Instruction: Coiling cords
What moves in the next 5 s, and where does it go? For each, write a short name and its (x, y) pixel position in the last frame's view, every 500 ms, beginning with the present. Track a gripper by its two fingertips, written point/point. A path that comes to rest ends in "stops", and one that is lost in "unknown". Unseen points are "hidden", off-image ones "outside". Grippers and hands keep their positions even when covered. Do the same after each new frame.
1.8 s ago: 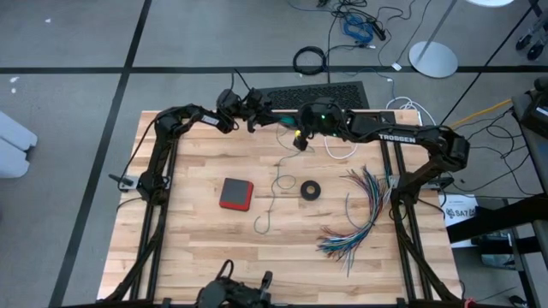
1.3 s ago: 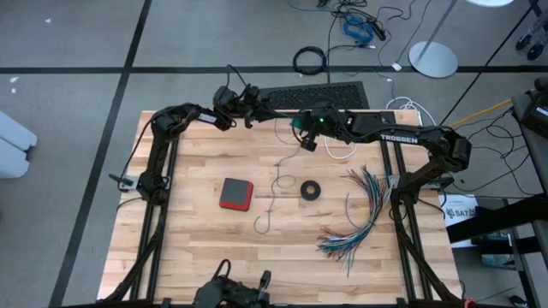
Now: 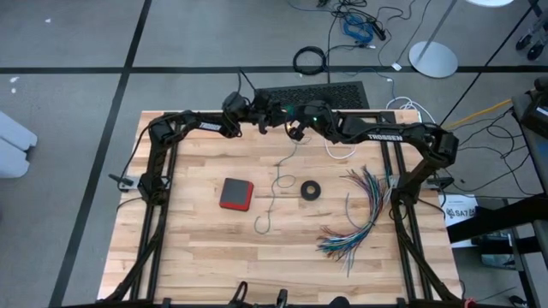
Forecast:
robot's left gripper: (296, 119)/(296, 120) (298, 121)/(298, 121) (297, 117)/(297, 118) (295, 113)/(295, 115) (300, 114)/(300, 115) (298, 113)/(298, 115) (299, 115)/(298, 121) (292, 113)/(291, 119) (290, 129)/(287, 134) (293, 124)/(292, 129) (298, 132)/(296, 138)
robot's right gripper: (296, 109)/(296, 109) (293, 103)/(293, 103) (291, 100)/(291, 100) (289, 94)/(289, 94) (287, 91)/(287, 91) (284, 88)/(284, 88) (284, 85)/(284, 85) (282, 88)/(282, 88) (281, 92)/(281, 92) stops

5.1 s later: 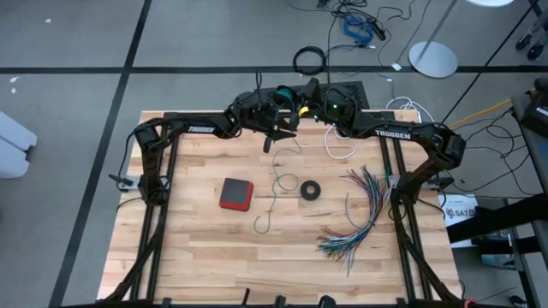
robot's left gripper: (297, 130)/(296, 136) (293, 124)/(293, 127) (286, 116)/(286, 116) (284, 116)/(284, 116) (281, 112)/(281, 112) (281, 115)/(281, 115) (279, 111)/(279, 111) (273, 105)/(273, 105) (266, 99)/(266, 99) (260, 88)/(260, 88) (261, 86)/(261, 86)
robot's right gripper: (279, 95)/(279, 95) (278, 97)/(278, 97) (280, 110)/(280, 110) (291, 114)/(291, 114) (296, 115)/(296, 115) (292, 109)/(292, 109) (291, 109)/(291, 109) (287, 113)/(287, 113) (297, 116)/(297, 116) (303, 124)/(303, 124) (314, 117)/(314, 117)

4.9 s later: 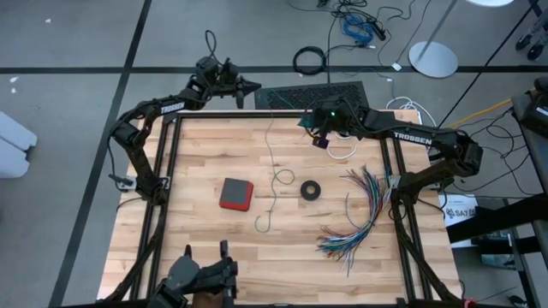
robot's left gripper: (260, 86)/(260, 86) (263, 87)/(263, 87) (267, 93)/(267, 93) (275, 106)/(275, 106) (283, 118)/(283, 118) (290, 129)/(290, 129) (295, 128)/(295, 128) (285, 119)/(285, 119) (283, 121)/(284, 122) (273, 121)/(274, 131) (251, 107)/(254, 118)
robot's right gripper: (312, 119)/(312, 119) (322, 110)/(322, 110) (324, 99)/(324, 99) (325, 91)/(325, 91) (311, 88)/(311, 88) (303, 83)/(303, 83) (296, 86)/(296, 86) (292, 87)/(292, 87) stops

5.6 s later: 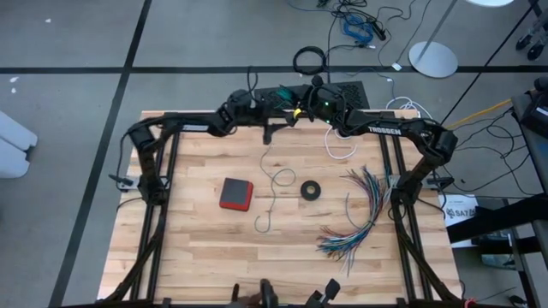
robot's left gripper: (288, 113)/(289, 124) (291, 110)/(293, 119) (289, 118)/(291, 125) (286, 113)/(287, 120) (287, 109)/(289, 116) (286, 105)/(289, 112) (285, 107)/(286, 108) (278, 102)/(278, 102) (275, 98)/(275, 98) (275, 97)/(275, 97) (284, 108)/(284, 108)
robot's right gripper: (285, 91)/(285, 91) (285, 91)/(285, 91) (285, 92)/(285, 92) (285, 92)/(285, 92) (284, 91)/(284, 91) (283, 92)/(283, 92) (282, 93)/(282, 93) (286, 107)/(286, 107) (295, 109)/(295, 109) (300, 109)/(300, 109) (297, 104)/(297, 104)

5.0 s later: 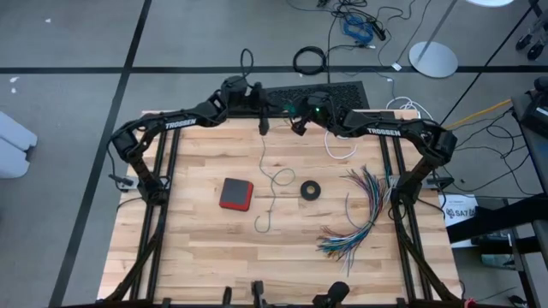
robot's left gripper: (284, 108)/(284, 108) (290, 117)/(290, 117) (290, 111)/(291, 113) (291, 113)/(291, 114) (291, 113)/(292, 114) (293, 109)/(293, 111) (286, 102)/(287, 104) (276, 99)/(277, 101) (273, 97)/(273, 98) (268, 94)/(269, 96) (271, 104)/(271, 107)
robot's right gripper: (297, 104)/(297, 104) (296, 99)/(296, 99) (291, 97)/(291, 97) (287, 97)/(287, 97) (282, 99)/(282, 99) (280, 94)/(280, 94) (278, 93)/(278, 93) (278, 94)/(278, 94) (281, 107)/(281, 107) (286, 115)/(286, 115) (295, 123)/(295, 123)

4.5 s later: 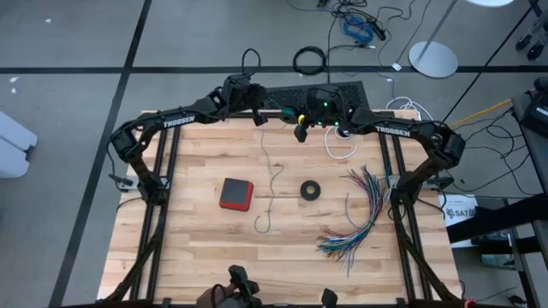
thin green cord: (270, 154) (268, 157) (273, 163) stops
robot's left gripper: (268, 94)/(269, 96) (271, 104)/(271, 107) (273, 121)/(273, 124) (279, 124)/(279, 128) (275, 117)/(275, 120) (269, 107)/(270, 115) (274, 122)/(274, 130) (279, 132)/(279, 139) (282, 129)/(283, 136) (286, 129)/(287, 135) (288, 129)/(289, 136)
robot's right gripper: (286, 115)/(286, 115) (295, 123)/(295, 123) (297, 134)/(297, 134) (286, 133)/(286, 133) (285, 133)/(285, 133) (283, 132)/(283, 132) (289, 133)/(289, 133) (294, 136)/(294, 136) (292, 136)/(292, 136) (289, 136)/(289, 136) (285, 140)/(285, 140)

